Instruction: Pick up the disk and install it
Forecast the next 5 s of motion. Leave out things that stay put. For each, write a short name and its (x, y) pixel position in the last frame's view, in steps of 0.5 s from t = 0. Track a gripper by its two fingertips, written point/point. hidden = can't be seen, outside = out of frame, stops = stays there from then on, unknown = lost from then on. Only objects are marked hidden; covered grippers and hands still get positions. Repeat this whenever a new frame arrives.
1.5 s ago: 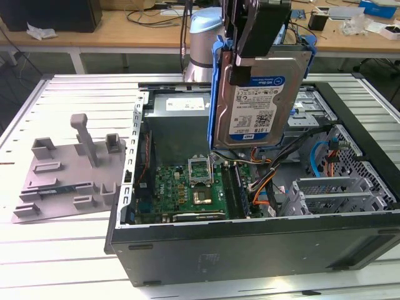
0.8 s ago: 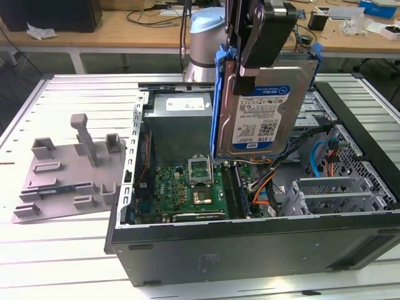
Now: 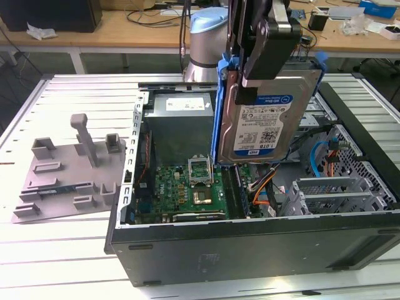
hard disk in blue caddy: (262, 115) (275, 117) (289, 119) (301, 121) (307, 122) (314, 123) (320, 124) (327, 125) (336, 125) (345, 126) (356, 127)
gripper: (241, 88)/(246, 102) (257, 94)/(264, 108) (271, 97)/(278, 112) (280, 99)/(287, 114) (288, 100)/(296, 115) (299, 101)/(308, 117) (303, 102)/(312, 117) (305, 102)/(314, 117) (315, 103)/(324, 118) (322, 103)/(331, 118) (333, 104)/(343, 119)

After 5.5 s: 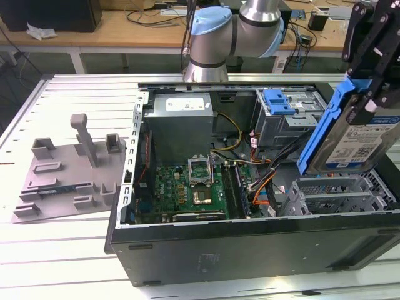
hard disk in blue caddy: (366, 128) (368, 131) (369, 133) (371, 134) (371, 134) (371, 135) (372, 137) (372, 139) (371, 140) (370, 142) (369, 143)
gripper: (345, 105)/(355, 120) (347, 107)/(358, 122) (350, 110)/(361, 125) (350, 111)/(361, 126) (350, 111)/(361, 126) (350, 111)/(361, 126) (351, 113)/(363, 129) (351, 115)/(363, 130) (350, 117)/(361, 133) (349, 118)/(360, 134) (349, 120)/(359, 135)

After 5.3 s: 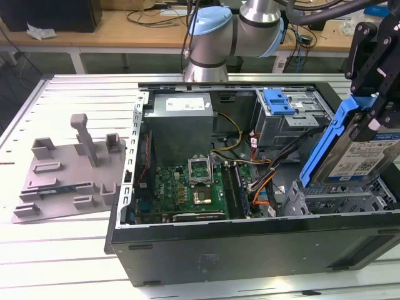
hard disk in blue caddy: (369, 144) (368, 145) (367, 147) (366, 149) (365, 150) (365, 150) (365, 151) (364, 152) (363, 154) (361, 157) (359, 160)
gripper: (348, 120)/(359, 136) (347, 122)/(358, 138) (346, 123)/(357, 139) (345, 125)/(356, 141) (345, 126)/(355, 142) (344, 127)/(354, 143) (344, 128)/(354, 143) (344, 129)/(354, 145) (343, 130)/(353, 146) (342, 133)/(351, 149) (340, 135)/(350, 151)

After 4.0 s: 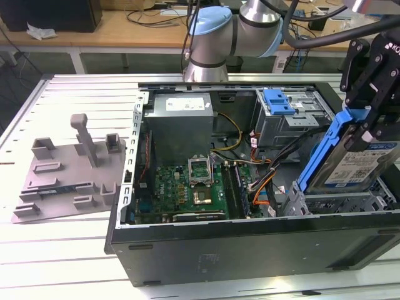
hard disk in blue caddy: (363, 154) (361, 157) (359, 160) (357, 163) (355, 166) (353, 169) (351, 172) (349, 175) (347, 178) (339, 188) (332, 198)
gripper: (343, 130)/(353, 146) (342, 133)/(351, 149) (340, 135)/(350, 151) (337, 140)/(347, 155) (336, 143)/(345, 158) (334, 145)/(343, 161) (332, 148)/(341, 163) (330, 152)/(338, 167) (328, 155)/(336, 170) (327, 153)/(337, 172) (326, 151)/(339, 174)

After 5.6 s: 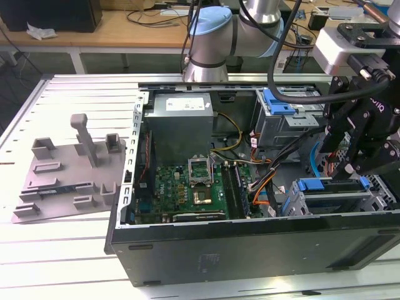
gripper: (326, 151)/(339, 174) (326, 151)/(339, 174) (326, 150)/(338, 173) (323, 147)/(337, 166) (321, 145)/(336, 161) (324, 143)/(340, 157) (334, 141)/(351, 155) (343, 138)/(361, 151) (345, 131)/(364, 143) (350, 125)/(369, 134) (354, 122)/(373, 131)

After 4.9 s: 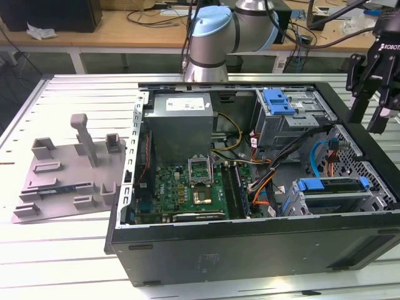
gripper: (354, 122)/(373, 131) (356, 122)/(375, 130) (355, 122)/(373, 131) (354, 122)/(370, 131) (354, 122)/(370, 130) (356, 121)/(371, 129) (360, 121)/(372, 129) (356, 124)/(368, 132) (353, 127)/(363, 135) (347, 130)/(356, 138) (348, 130)/(358, 139)

